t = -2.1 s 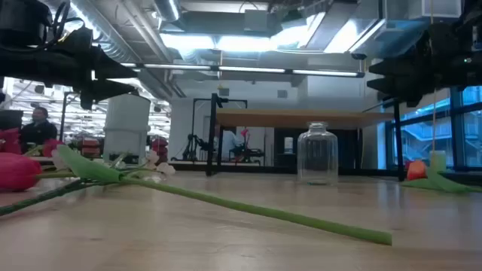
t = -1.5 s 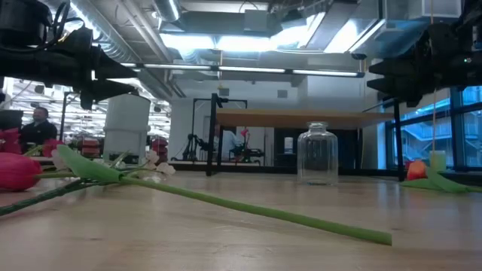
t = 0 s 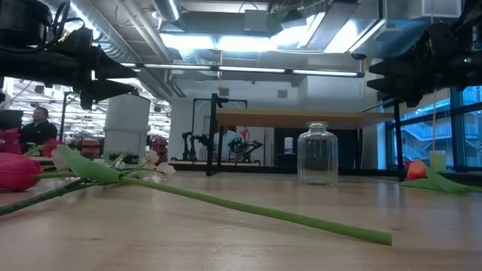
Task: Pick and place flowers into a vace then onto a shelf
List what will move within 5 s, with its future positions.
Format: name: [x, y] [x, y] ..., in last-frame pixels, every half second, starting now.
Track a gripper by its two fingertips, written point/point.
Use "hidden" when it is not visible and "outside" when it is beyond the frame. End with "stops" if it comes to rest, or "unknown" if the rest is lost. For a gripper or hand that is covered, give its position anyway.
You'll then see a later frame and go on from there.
robot's right gripper: [369, 70]/[368, 84] [369, 70]/[368, 84] [369, 68]/[368, 86] [369, 63]/[368, 83] [372, 32]/[371, 49] [363, 48]/[375, 64] [402, 97]/[427, 105] [423, 127]/[456, 127] [436, 175]/[465, 176] [440, 196]/[462, 197] [445, 197]/[454, 197]

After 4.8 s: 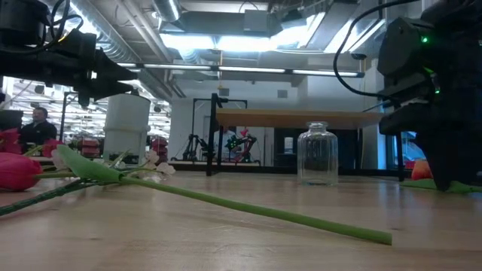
orange-red tulip with green stem: [443, 181] [441, 181] [383, 78] [318, 36] [302, 50] [296, 64] [294, 80] [295, 95] [297, 98] stops
robot's left gripper: [132, 88]/[136, 78] [132, 88]/[136, 78] [132, 88]/[136, 78] [132, 88]/[136, 78] [132, 88]/[136, 79] [132, 88]/[136, 79] [132, 88]/[136, 79] [132, 88]/[136, 79] [132, 88]/[136, 79] [132, 89]/[136, 78] [137, 72]/[137, 57]
robot's right gripper: [443, 197]/[457, 197] [441, 193]/[442, 193] [345, 78]/[345, 78] [310, 12]/[311, 13] [289, 26]/[289, 27] [279, 45]/[279, 46] [274, 64]/[275, 64] [272, 74]/[276, 74] [281, 77]/[290, 79] [321, 60]/[329, 68] [342, 77]/[349, 84]

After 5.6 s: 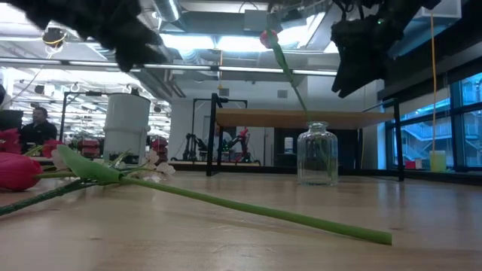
pink tulip with green stem: [185, 193] [185, 193] [185, 193] [185, 193] [185, 193] [181, 186] [183, 144] [227, 28] [244, 0] [239, 0] [233, 1]
robot's left gripper: [166, 59]/[162, 43] [168, 53]/[156, 38] [134, 74]/[105, 62] [126, 139]/[92, 135] [127, 184]/[92, 188] [111, 194]/[99, 195] [133, 150]/[133, 150] [227, 30]/[227, 31] outside outside outside
robot's right gripper: [333, 92]/[340, 98] [334, 94]/[341, 99] [334, 93]/[341, 99] [338, 96]/[346, 102] [338, 96]/[346, 101] [342, 96]/[349, 103] [347, 84]/[355, 96] outside outside outside outside

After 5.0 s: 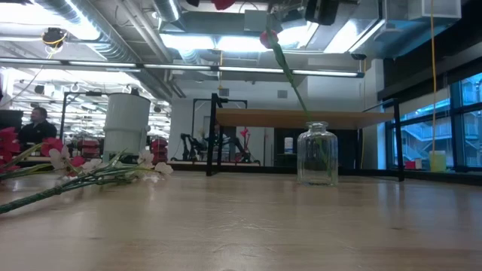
pink tulip with green stem: [233, 1] [271, 1] [309, 1] [326, 4] [326, 11] [329, 35] [321, 53] [311, 72] [305, 87] [304, 94] [300, 97]
robot's right gripper: outside outside outside outside outside [326, 12]/[326, 12] [314, 27]/[314, 27] [302, 56]/[302, 56] [298, 74]/[298, 75] [297, 77]/[300, 82] [314, 70]/[316, 78]

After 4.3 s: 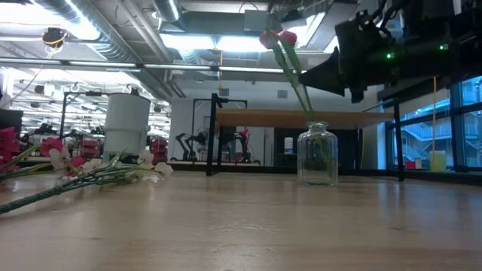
orange-red tulip with green stem: [299, 100] [298, 102] [297, 104] [297, 104] [297, 104] [297, 104] [297, 104] [298, 104] [296, 93] [289, 66] [315, 30]
pink tulip with green stem: [306, 93] [302, 96] [298, 98] [298, 98] [298, 98] [298, 98] [298, 98] [298, 98] [295, 87] [290, 60] [317, 26]
clear glass vase: [318, 154] [318, 154] [318, 154] [318, 154] [318, 154] [318, 154] [318, 154] [318, 154] [312, 141] [297, 109] [316, 59]
robot's right gripper: [298, 79]/[299, 81] [302, 62]/[306, 70] [341, 108]/[341, 115] [345, 116]/[346, 125] [346, 106]/[348, 129] [340, 111]/[343, 124] [323, 112]/[326, 123] [303, 127]/[309, 134] [303, 131]/[308, 136] [290, 102]/[295, 109] [310, 34]/[316, 40]

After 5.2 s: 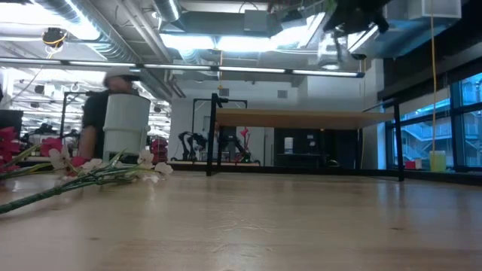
orange-red tulip with green stem: [334, 23] [340, 58] [340, 68] [334, 71] [334, 71] [334, 71] [335, 71] [336, 71] stops
pink tulip with green stem: [336, 20] [341, 56] [343, 67] [336, 70] [336, 70] [336, 70] [336, 70] [337, 69] stops
clear glass vase: [333, 48] [342, 84] [342, 97] stops
robot's right gripper: [324, 32]/[331, 37] [331, 70]/[340, 73] [331, 83]/[340, 85] [330, 88]/[340, 89] [329, 88]/[339, 89] [329, 88]/[339, 89] [328, 88]/[339, 90] [328, 88]/[345, 92] [328, 76]/[348, 84] [332, 35]/[343, 52] [335, 5]/[338, 31]

